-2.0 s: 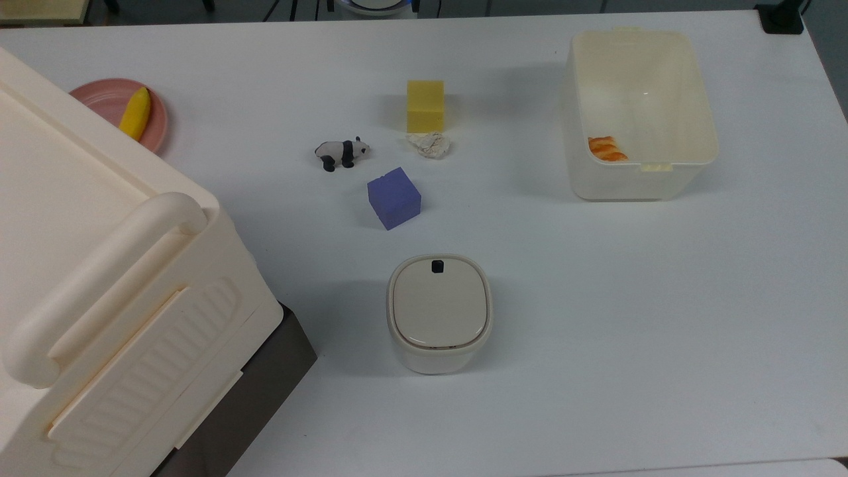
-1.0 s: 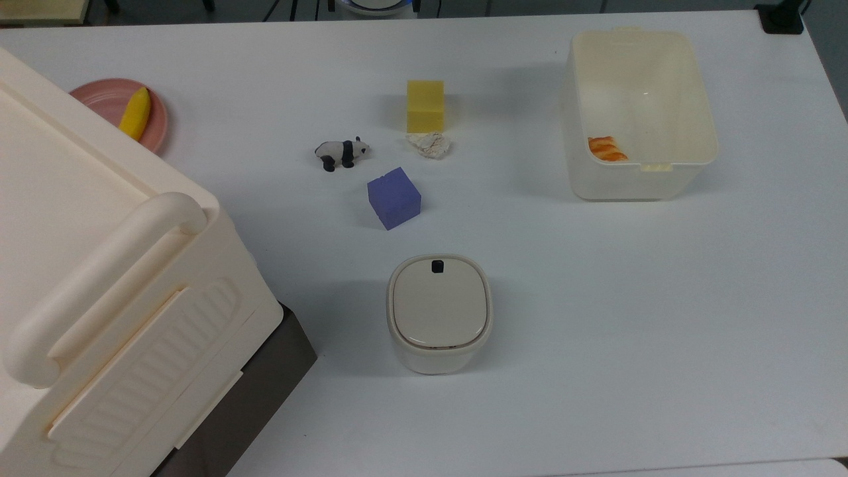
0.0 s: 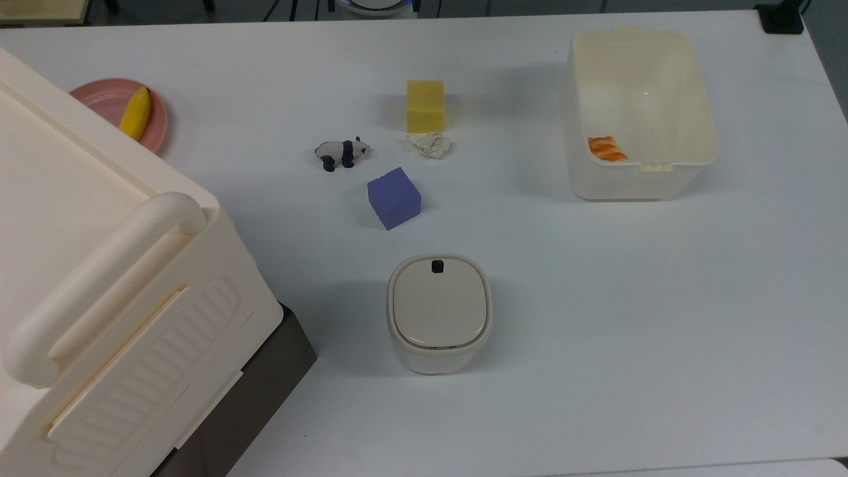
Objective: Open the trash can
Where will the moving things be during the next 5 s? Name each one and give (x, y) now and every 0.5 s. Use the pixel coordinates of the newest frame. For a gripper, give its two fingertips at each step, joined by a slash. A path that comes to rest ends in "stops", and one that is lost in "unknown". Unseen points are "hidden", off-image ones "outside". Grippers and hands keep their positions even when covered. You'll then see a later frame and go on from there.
gripper: (336, 9)/(413, 10) (336, 10)/(413, 11) (333, 35)/(408, 36) (326, 102)/(396, 103) (336, 119)/(404, 118) (334, 127)/(402, 127) (342, 131)/(390, 131) (367, 134)/(367, 134) (385, 182)/(385, 182) (403, 243)/(404, 243) (415, 249)/(416, 249)

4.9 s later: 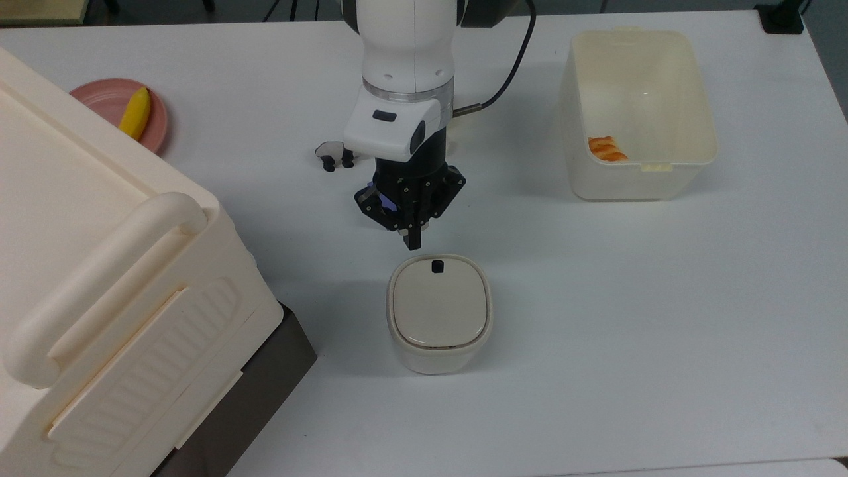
white trash can lid: (440, 303) (440, 303) (440, 303) (440, 303) (440, 303) (440, 303) (441, 303) (442, 317) stops
gripper: (413, 246)/(413, 246) (433, 256)/(434, 256) (432, 261)/(432, 261) (435, 268)/(436, 268) (435, 272)/(435, 272) (435, 273)/(435, 272) (442, 274)/(442, 273) (446, 256)/(447, 256) (404, 133)/(405, 133) (392, 33)/(393, 33) outside

